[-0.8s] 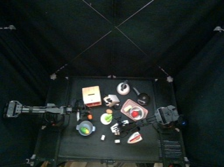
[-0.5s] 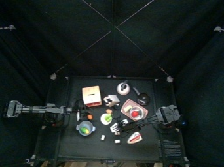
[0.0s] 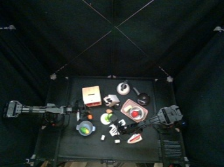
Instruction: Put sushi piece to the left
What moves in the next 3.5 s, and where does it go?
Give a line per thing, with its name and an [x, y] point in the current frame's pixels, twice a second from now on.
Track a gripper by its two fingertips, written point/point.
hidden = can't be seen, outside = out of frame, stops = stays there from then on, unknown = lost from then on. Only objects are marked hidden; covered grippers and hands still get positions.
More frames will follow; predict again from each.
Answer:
robot's right gripper: [109, 129]/[114, 125] [108, 136]/[111, 130] [107, 141]/[109, 134] [106, 143]/[108, 136] [105, 144]/[107, 137] [106, 146]/[107, 139] [106, 145]/[107, 138] [105, 144]/[107, 137]

